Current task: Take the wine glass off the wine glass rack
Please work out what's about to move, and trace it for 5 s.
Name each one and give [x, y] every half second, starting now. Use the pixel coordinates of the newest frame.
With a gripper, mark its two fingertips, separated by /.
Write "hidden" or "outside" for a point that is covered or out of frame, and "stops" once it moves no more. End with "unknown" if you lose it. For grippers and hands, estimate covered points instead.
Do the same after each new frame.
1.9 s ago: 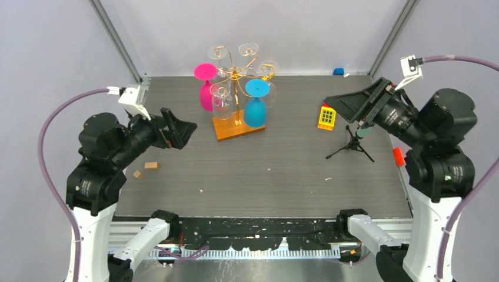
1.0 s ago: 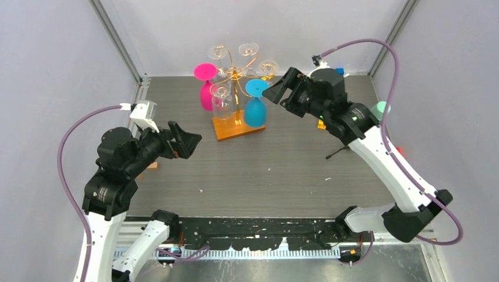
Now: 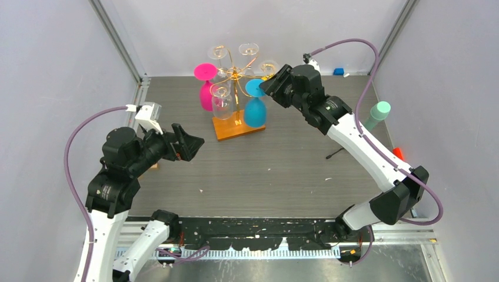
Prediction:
blue wine glass: [256, 104] [262, 103] [262, 106] [252, 103] [248, 96] [258, 90] [271, 97] [278, 116] [259, 128] [254, 125] [251, 121]
robot's left gripper: [181, 135]/[203, 138] [181, 137]/[203, 140] [180, 137]/[202, 140] [180, 137]/[202, 140] [178, 139]/[201, 141] [178, 139]/[200, 141] [180, 140]/[202, 141] [195, 144]/[213, 141] [218, 147]/[224, 135] [232, 138]/[229, 124] [234, 130]/[229, 122]
robot's right gripper: [261, 86]/[270, 92] [263, 84]/[263, 84] [262, 88]/[262, 89] [255, 86]/[255, 86] [249, 80]/[249, 81] [263, 73]/[263, 73] [277, 81]/[277, 81] [291, 100]/[291, 100] [278, 111]/[278, 111] [282, 106]/[282, 106] [280, 101]/[280, 102]

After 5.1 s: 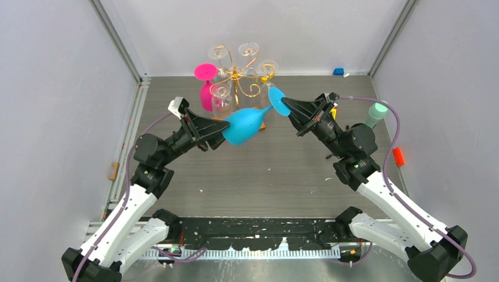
blue wine glass: [250, 121] [243, 113] [230, 110] [198, 124] [177, 143] [165, 153] stops
robot's left gripper: [233, 128]/[229, 122] [222, 117]/[221, 116] [213, 113]/[213, 113] [191, 136]/[191, 135] [177, 151]/[177, 151] [172, 146]/[173, 146] [167, 145]/[177, 141] [155, 130]/[180, 120] [173, 116]/[195, 108] [183, 114]/[201, 107] [181, 118]/[200, 112]
robot's right gripper: [281, 100]/[281, 100] [283, 90]/[278, 96] [286, 93]/[288, 106] [300, 103]/[314, 111] [296, 113]/[314, 119] [301, 119]/[319, 123] [297, 126]/[315, 128] [287, 119]/[303, 124] [255, 105]/[269, 114] [269, 65]/[289, 76] [272, 63]/[289, 74]

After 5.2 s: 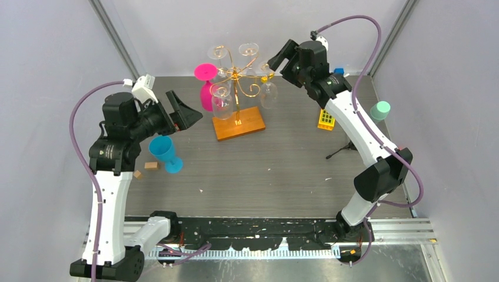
clear wine glass: [267, 85] [267, 85] [268, 84] [268, 83] [273, 83] [276, 86] [273, 88] [266, 87] [259, 86] [261, 77] [274, 69]
robot's left gripper: [181, 120]/[200, 114] [188, 127]/[205, 120] [189, 127]/[206, 121] [188, 126]/[205, 120] [188, 126]/[205, 120] [188, 126]/[205, 120] [188, 126]/[205, 120] [188, 126]/[205, 120] [186, 127]/[204, 121] stops
robot's right gripper: [270, 62]/[287, 73] [273, 63]/[283, 72] [271, 66]/[274, 70] [273, 67]/[273, 68] [275, 66]/[278, 70] [277, 65]/[277, 65] [276, 69]/[276, 70] [268, 70]/[268, 70] [261, 67]/[261, 67] [263, 57]/[263, 57] [272, 47]/[272, 48]

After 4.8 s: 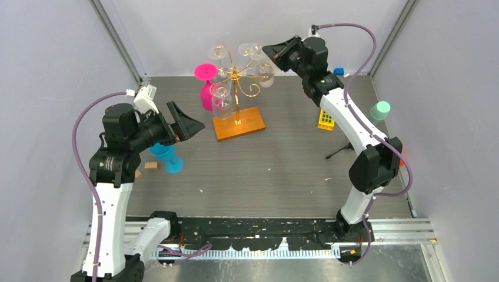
clear wine glass: [263, 68] [286, 71] [290, 95] [262, 153] [246, 165] [240, 168] [233, 166] [201, 141] [189, 143] [179, 144] [177, 143]
robot's left gripper: [185, 129]/[203, 124] [184, 130]/[202, 125] [199, 130]/[210, 137] [214, 144]/[219, 160] [243, 157]/[248, 176] [248, 157]/[250, 165] [246, 157]/[246, 158] [197, 117]/[198, 117] [176, 121]/[177, 121] [164, 123]/[165, 123] [160, 123]/[160, 123]
robot's right gripper: [265, 49]/[265, 49] [286, 53]/[286, 53] [294, 85]/[294, 85] [269, 135]/[269, 135] [254, 145]/[254, 145] [249, 144]/[249, 144] [247, 135]/[248, 151] [248, 138]/[254, 150] [215, 152]/[219, 156] [210, 146]/[212, 150] [199, 153]/[201, 154]

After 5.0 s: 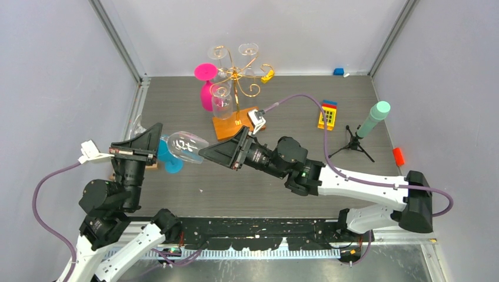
clear wine glass: [177, 143] [180, 143] [182, 145] [204, 146] [202, 156] [203, 163] [201, 167] stops
robot's left gripper: [160, 123]/[160, 123] [165, 123]/[164, 123] [170, 135]/[172, 126] [156, 154]/[173, 154] [122, 159]/[145, 156] [110, 164]/[133, 160] [115, 163]/[140, 159] [118, 163]/[142, 158] [122, 162]/[147, 158] [160, 147]/[184, 145] [197, 110]/[222, 109]
robot's right gripper: [200, 152]/[203, 154] [196, 153]/[197, 153] [197, 150]/[197, 150] [211, 152]/[211, 151] [204, 164]/[205, 164] [201, 173]/[202, 172] [199, 174]/[203, 171] [191, 167]/[198, 161] [184, 160]/[197, 152] [222, 123]/[238, 119] [274, 118]/[287, 118]

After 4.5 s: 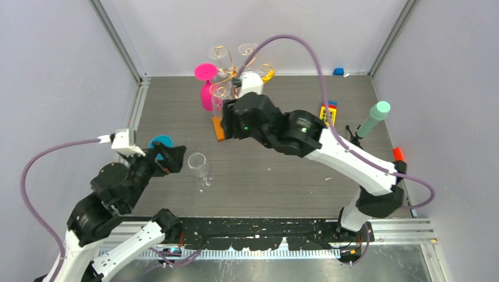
pink wine glass: [208, 88] [208, 88] [208, 88] [208, 86] [204, 82] [199, 77] [202, 78] [206, 81] [198, 88] [192, 108] [204, 122]
robot's left gripper: [160, 147]/[185, 145] [198, 109]/[222, 108] [189, 90]/[209, 82] [195, 83]/[205, 74] [199, 75]/[201, 73] [198, 69]/[198, 69] [200, 64]/[200, 64] [205, 71]/[206, 71] [189, 82]/[189, 82] [185, 108]/[185, 107] [187, 125]/[187, 125]
robot's right gripper: [223, 123]/[239, 119] [274, 118]/[287, 119] [281, 129]/[293, 130] [279, 135]/[291, 136] [278, 138]/[286, 139] [277, 138]/[286, 139] [278, 139]/[286, 140] [278, 139]/[287, 140] [270, 139]/[285, 141] [255, 141]/[271, 141] [235, 145]/[246, 148]

